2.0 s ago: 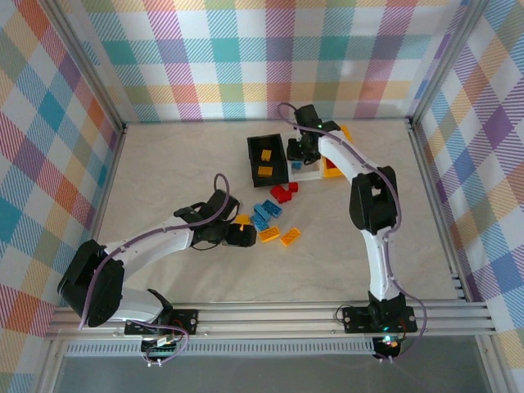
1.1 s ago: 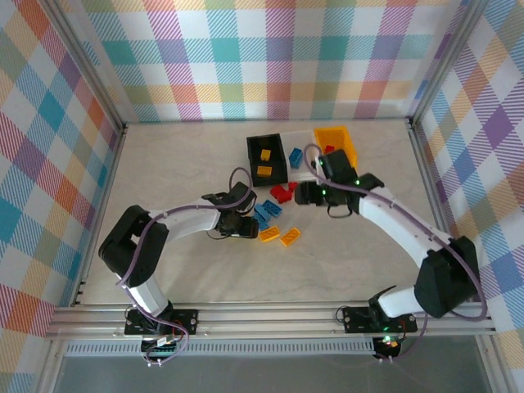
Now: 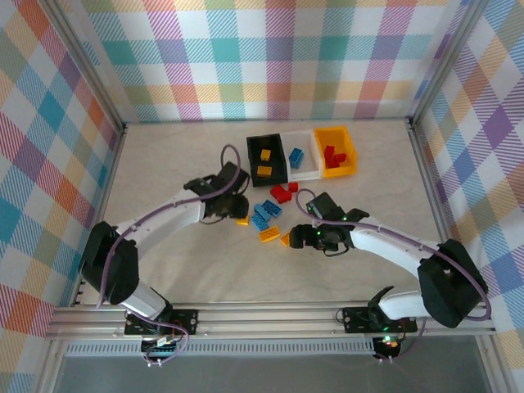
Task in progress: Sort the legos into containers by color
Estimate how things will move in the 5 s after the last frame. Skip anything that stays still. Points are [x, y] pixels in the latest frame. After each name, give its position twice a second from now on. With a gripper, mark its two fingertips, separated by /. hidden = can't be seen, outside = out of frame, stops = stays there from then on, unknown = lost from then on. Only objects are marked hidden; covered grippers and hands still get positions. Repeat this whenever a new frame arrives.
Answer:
long orange lego brick: [290, 237] [290, 237] [290, 237] [290, 237] [289, 237] [289, 237] hidden [267, 166] stops
robot's left gripper: [234, 208]/[241, 209] [263, 160]/[271, 161] [259, 165]/[274, 168] [243, 179]/[261, 182] [220, 203]/[241, 205] [218, 206]/[240, 207] [217, 222]/[238, 222] [223, 223]/[242, 222] [228, 221]/[247, 220] [229, 221]/[248, 220] [235, 219]/[254, 218]
robot's right gripper: [294, 242]/[317, 244] [294, 240]/[317, 241] [296, 241]/[318, 243] [286, 244]/[309, 242] [281, 242]/[302, 235] [283, 239]/[300, 233] [260, 181]/[277, 176] [259, 160]/[278, 155] [274, 174]/[296, 170] [283, 209]/[305, 206] [285, 213]/[307, 211]

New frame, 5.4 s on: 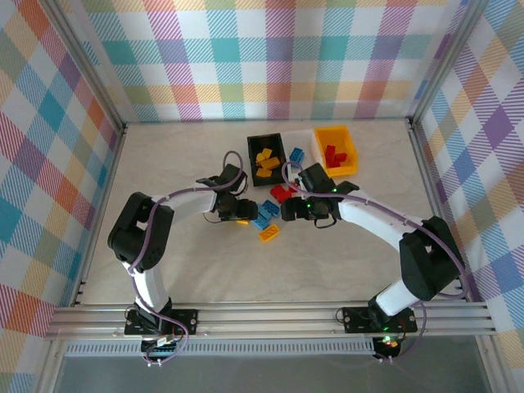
short orange lego brick: [242, 219] [232, 227] [228, 230] hidden hidden hidden hidden hidden [264, 161] hidden [264, 160]
long orange lego brick: [269, 233] [269, 233] [269, 233] [269, 233] [269, 233] hidden hidden hidden hidden hidden [269, 158]
blue lego brick: [260, 222] [247, 230] [242, 233] stops
robot's left gripper: [237, 217]/[253, 216] [225, 222]/[240, 223] [211, 227]/[231, 227] [214, 231]/[233, 230] [215, 231]/[232, 231] [216, 231]/[228, 231] [213, 211]/[225, 211] [231, 173]/[243, 172] [259, 150]/[275, 149] [214, 162]/[237, 157] [212, 218]/[237, 213]
robot's right gripper: [286, 213]/[308, 212] [272, 233]/[293, 228] [266, 233]/[288, 227] [266, 234]/[288, 228] [267, 234]/[288, 228] [263, 242]/[285, 233] [264, 241]/[280, 233] [272, 239]/[287, 231] [283, 202]/[300, 198] [265, 163]/[281, 161] [254, 154]/[273, 151]

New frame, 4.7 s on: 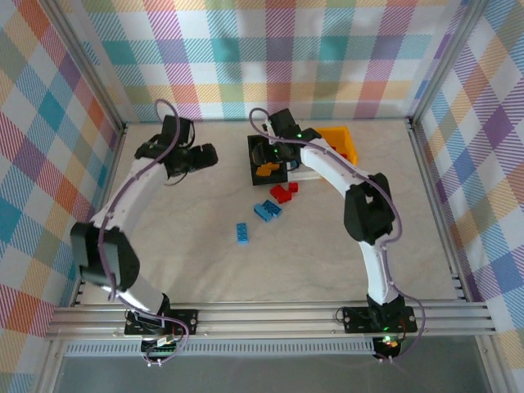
blue lego brick: [242, 233] [242, 233] [247, 223] [259, 193] [275, 178] [292, 169] [304, 163] stops
blue lego brick: [262, 212] [262, 212] [262, 212] [262, 212] [262, 212] [262, 212] [263, 213] [265, 216] [268, 219] [270, 224] [272, 228]
robot's left gripper: [189, 166]/[213, 158] [221, 222]/[246, 218] [232, 232]/[251, 231] [245, 212]/[252, 212] [298, 143]/[305, 144] [291, 147]/[309, 147] [237, 137]/[263, 136] [200, 183]/[226, 180] [194, 193]/[221, 189] [194, 199]/[221, 195] [193, 200]/[219, 196]
robot's right gripper: [260, 157]/[275, 155] [258, 158]/[277, 155] [282, 198]/[303, 195] [298, 224]/[320, 221] [304, 231]/[325, 229] [296, 234]/[317, 232] [257, 217]/[274, 210] [254, 211]/[266, 204] [260, 211]/[266, 207] [264, 225]/[274, 220] [264, 231]/[272, 226]

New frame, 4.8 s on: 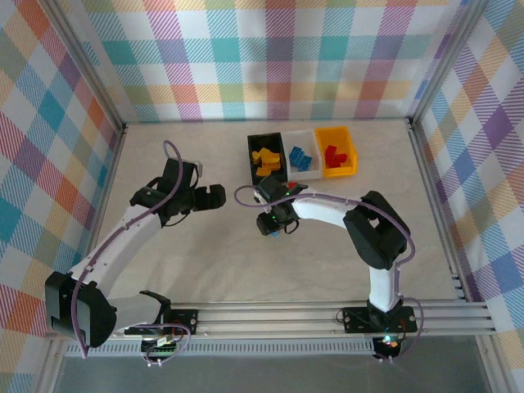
blue lego brick: [272, 228] hidden [301, 160] [306, 157] hidden [310, 157] stops
blue lego brick: hidden hidden [275, 209] [275, 209] [275, 210] [277, 217] [277, 219] [277, 220] [289, 191] [297, 163] [298, 157]
robot's left gripper: [193, 199]/[219, 195] [193, 203]/[220, 199] [220, 215]/[245, 214] [256, 209]/[280, 209] [264, 206]/[284, 207] [269, 210]/[282, 212] [272, 210]/[285, 211] [275, 215]/[284, 216] [285, 192]/[293, 192] [297, 139]/[305, 140] [290, 140]/[311, 141]
robot's right gripper: [264, 229]/[274, 223] [266, 224]/[271, 220] [294, 147]/[300, 146] [293, 146]/[307, 144] [305, 159]/[322, 159] [307, 175]/[323, 175] [311, 198]/[327, 198] [313, 199]/[329, 200] [319, 202]/[335, 203] [318, 220]/[333, 221] [304, 226]/[322, 226]

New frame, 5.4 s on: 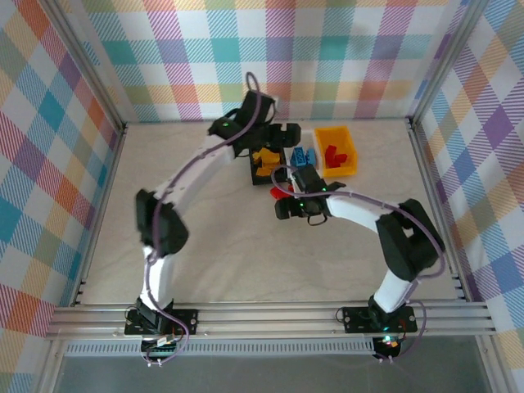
red lego brick: [284, 196] hidden hidden hidden [335, 157] stops
robot's left gripper: [267, 134]/[295, 135] [209, 173]/[238, 171] [202, 181]/[231, 178] [229, 202]/[256, 202] [234, 211]/[261, 212] [250, 211]/[275, 215] [267, 194]/[290, 200] [272, 191]/[290, 197] [284, 192]/[292, 195] [280, 203]/[287, 205] [304, 173]/[311, 175]
robot's right gripper: [280, 212]/[301, 208] [272, 199]/[291, 194] [286, 202]/[298, 199] [328, 158]/[342, 159] [328, 140]/[344, 143] [328, 150]/[346, 154] [329, 174]/[348, 178] [327, 181]/[345, 186] [324, 186]/[342, 190] [324, 193]/[341, 197] [333, 196]/[350, 200]

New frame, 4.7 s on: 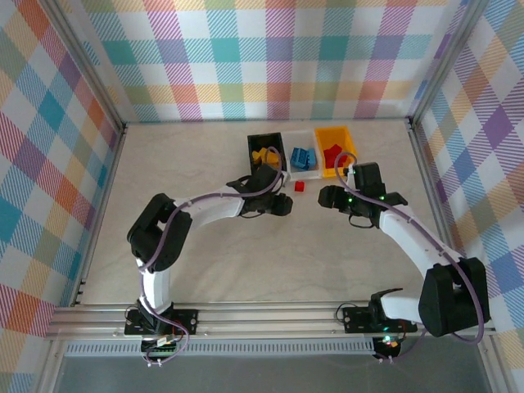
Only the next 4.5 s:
robot's left gripper: [282, 205]/[289, 207] [324, 154]/[331, 155] [328, 154]/[340, 157] [325, 152]/[345, 156] [325, 136]/[348, 143] [299, 143]/[326, 153] [259, 168]/[288, 179] [231, 227]/[259, 232] [231, 230]/[258, 234] [222, 230]/[251, 234]
robot's right gripper: [322, 198]/[339, 202] [332, 204]/[349, 207] [330, 218]/[346, 220] [331, 222]/[347, 225] [332, 223]/[348, 226] [333, 210]/[350, 213] [332, 209]/[350, 212] [319, 229]/[338, 233] [298, 214]/[320, 213] [285, 193]/[305, 191]

